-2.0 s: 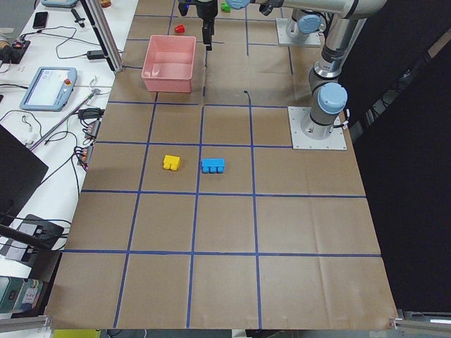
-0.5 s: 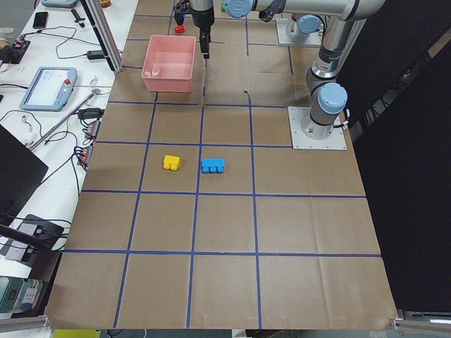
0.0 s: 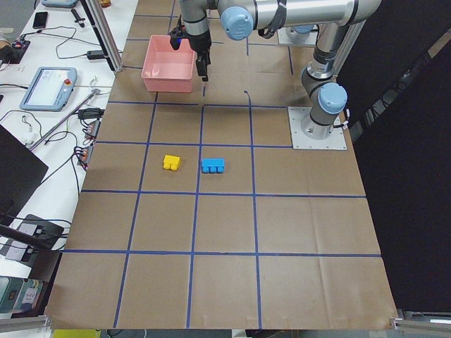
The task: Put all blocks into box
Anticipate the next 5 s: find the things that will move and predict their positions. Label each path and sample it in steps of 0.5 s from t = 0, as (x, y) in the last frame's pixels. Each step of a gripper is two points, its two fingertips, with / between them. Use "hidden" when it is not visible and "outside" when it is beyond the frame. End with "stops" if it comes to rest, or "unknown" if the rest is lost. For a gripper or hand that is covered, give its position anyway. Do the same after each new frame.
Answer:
blue block: (213, 165) (213, 165) (213, 165) (213, 165) (212, 165) (206, 147) (196, 119) (189, 97) (181, 76) (176, 68) (175, 73)
robot's left gripper: (209, 97)/(210, 81) (208, 136)/(209, 120) (210, 161)/(211, 144) (210, 173)/(212, 156) (210, 173)/(212, 160) (205, 161)/(208, 151) (187, 119)/(194, 110) (176, 74)/(185, 69) (173, 65)/(182, 61) (167, 68)/(180, 63) (159, 86)/(172, 77)
robot's right gripper: outside outside outside outside (224, 5)/outside (226, 8)/(226, 1) (226, 8)/(226, 3) (221, 1)/outside outside outside outside

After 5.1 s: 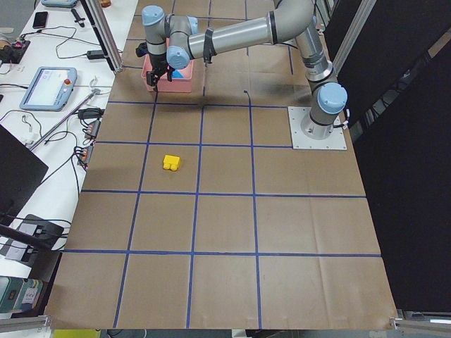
yellow block: (171, 163) (171, 163) (171, 163) (171, 163) (171, 163) (170, 153) (165, 118) (167, 78) (172, 65) (178, 60) (180, 55)
green block: hidden hidden (176, 42) (177, 60) (178, 61) (178, 61) hidden hidden (178, 61) stops
robot's left gripper: (157, 91)/(170, 82) (164, 135)/(172, 121) (170, 163)/(177, 147) (171, 171)/(178, 155) (172, 171)/(178, 159) (172, 158)/(173, 156) (168, 124)/(169, 122) (168, 86)/(169, 84) (175, 69)/(176, 68) (173, 70)/(180, 64) (176, 68)/(184, 58)
robot's right gripper: outside (180, 20)/(180, 13) (176, 48)/(176, 40) (175, 50)/(177, 40) (179, 27)/(181, 17) (177, 5)/outside (175, 9)/(173, 1) (175, 22)/(174, 14) (179, 31)/(177, 23) (180, 32)/(179, 27) (179, 31)/(179, 28)

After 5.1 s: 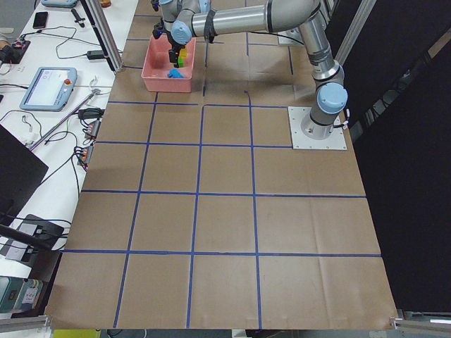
yellow block: (180, 54) (181, 54) (182, 56) (184, 63) (186, 68) stops
red block: hidden hidden hidden hidden hidden (173, 46) (168, 53) (163, 61) (158, 68) stops
robot's left gripper: (177, 68)/(184, 57) (179, 67)/(184, 55) (179, 67)/(184, 56) (178, 68)/(183, 56) (182, 64)/(186, 51) (189, 51)/(193, 37) (195, 48)/(198, 34) (197, 50)/(200, 35) stops
robot's right gripper: (179, 30)/(178, 27) (172, 12)/(172, 9) outside outside (170, 15)/(171, 11) (170, 47)/(172, 43) (169, 51)/(173, 42) (168, 39)/(172, 29) (177, 11)/(179, 2) outside outside

